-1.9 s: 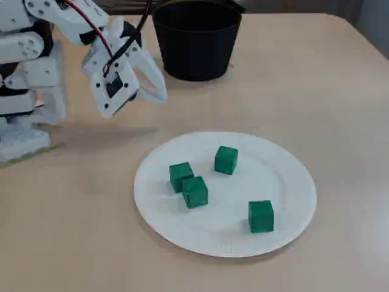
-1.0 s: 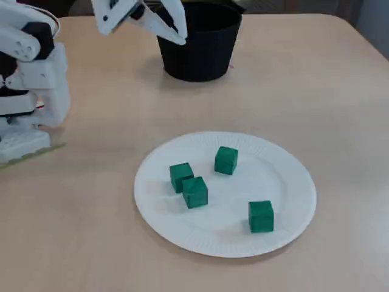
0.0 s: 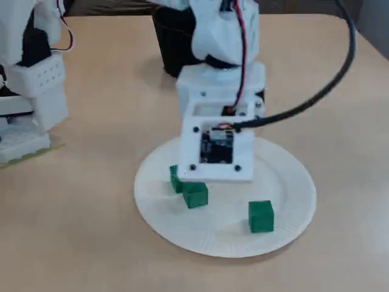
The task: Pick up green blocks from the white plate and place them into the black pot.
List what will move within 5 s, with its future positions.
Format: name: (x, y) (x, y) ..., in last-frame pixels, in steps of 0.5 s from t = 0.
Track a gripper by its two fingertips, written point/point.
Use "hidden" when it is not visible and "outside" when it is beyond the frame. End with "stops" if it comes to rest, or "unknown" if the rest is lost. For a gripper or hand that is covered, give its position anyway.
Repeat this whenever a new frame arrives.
green block: (261, 217) hidden hidden hidden hidden hidden hidden (204, 3) hidden hidden hidden
gripper: (218, 171)/(218, 171) (238, 192)/(291, 191) (241, 211)/(300, 211) (240, 221)/(287, 222) (255, 220)/(273, 220) (317, 34)/(334, 23) outside (202, 2)/outside (195, 14)/outside outside (210, 76)/(210, 76)

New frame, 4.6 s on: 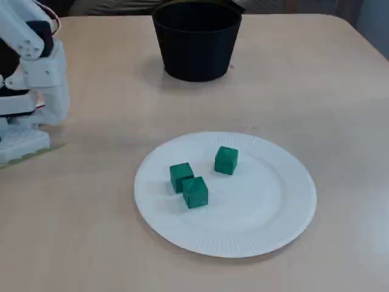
green block: (226, 160) (226, 160) (226, 160) (226, 160) (226, 160) (271, 74) (307, 6) hidden hidden hidden (192, 36)
gripper: outside (205, 92)/(205, 92) (196, 129)/(236, 132) (206, 148)/(252, 159) (206, 163)/(247, 175) (227, 169)/(242, 171) outside outside outside outside (192, 10)/outside

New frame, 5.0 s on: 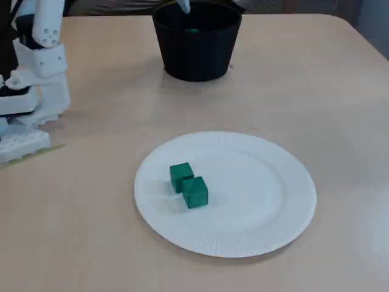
green block: (181, 177) (181, 177) (181, 177) (181, 177) (181, 177) (185, 177) (194, 176) (204, 175) hidden hidden hidden
gripper: (192, 10)/outside (206, 4)/(207, 3) (218, 59)/(218, 59) (176, 119)/(176, 119) (153, 144)/(153, 144) (152, 162)/(195, 159) (158, 178)/(200, 176) (190, 188)/(205, 186) outside outside outside

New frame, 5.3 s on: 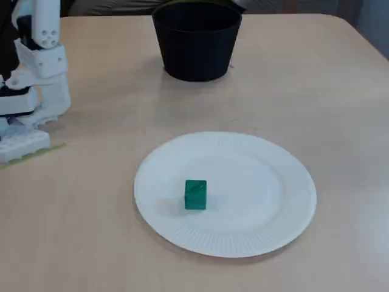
green block: (196, 195) (196, 195) (196, 195) (196, 195) (196, 195) (196, 195) (196, 195) hidden (280, 96) hidden hidden
gripper: outside outside (257, 1)/(257, 1) (221, 104)/(221, 104) (173, 158)/(173, 158) (161, 180)/(209, 181) (173, 198)/(222, 197) (189, 199)/(205, 199) (301, 44)/(316, 30) outside outside

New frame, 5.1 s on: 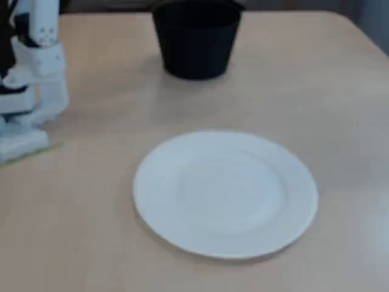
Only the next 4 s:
gripper: outside outside outside outside outside (200, 55)/(200, 55) (182, 86)/(182, 86) (183, 84)/(183, 84) (183, 82)/(183, 82)

